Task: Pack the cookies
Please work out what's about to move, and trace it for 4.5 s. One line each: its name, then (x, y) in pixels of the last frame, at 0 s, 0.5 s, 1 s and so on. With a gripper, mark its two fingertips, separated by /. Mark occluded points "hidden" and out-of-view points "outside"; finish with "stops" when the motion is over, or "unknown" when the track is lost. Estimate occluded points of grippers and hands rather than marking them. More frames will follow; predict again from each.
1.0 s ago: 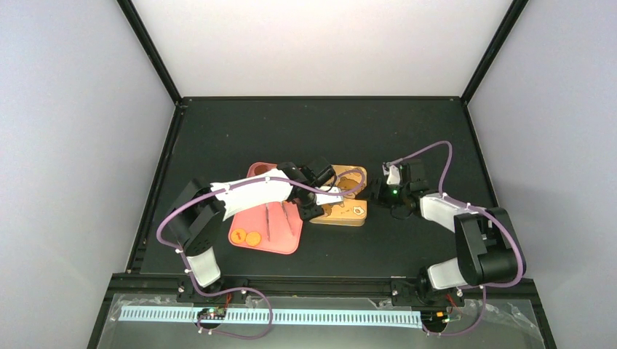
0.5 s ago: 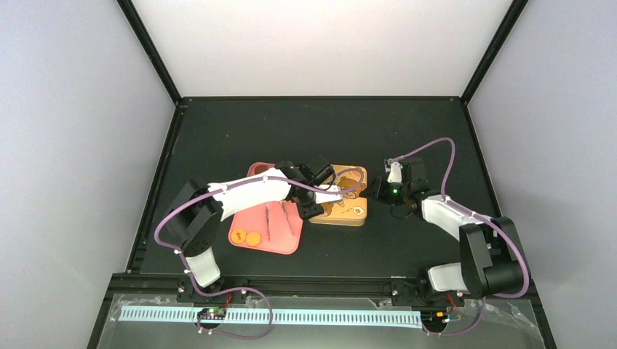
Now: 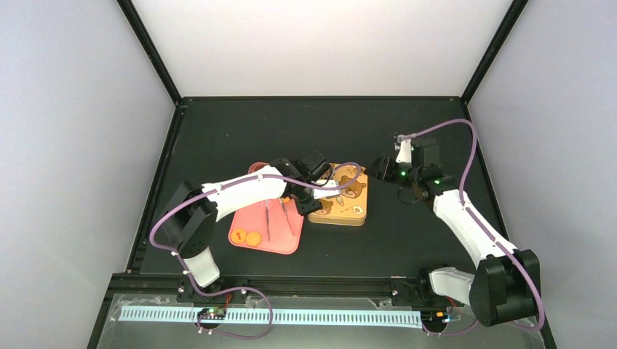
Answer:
robot's left gripper: (316, 194)/(321, 209) (317, 192)/(321, 207) (317, 186)/(323, 207) (318, 171)/(325, 188) (325, 171)/(332, 184) (325, 165)/(333, 180) (269, 122)/(289, 143) (232, 161)/(256, 175) (232, 149)/(257, 160) (224, 154)/(251, 164)
robot's right gripper: (367, 160)/(379, 163) (360, 172)/(367, 175) (368, 170)/(375, 173) (372, 176)/(379, 179) (370, 170)/(378, 173) (362, 183)/(368, 186) (366, 156)/(390, 163) (410, 162)/(440, 173) (425, 163)/(455, 176) (414, 154)/(445, 161)

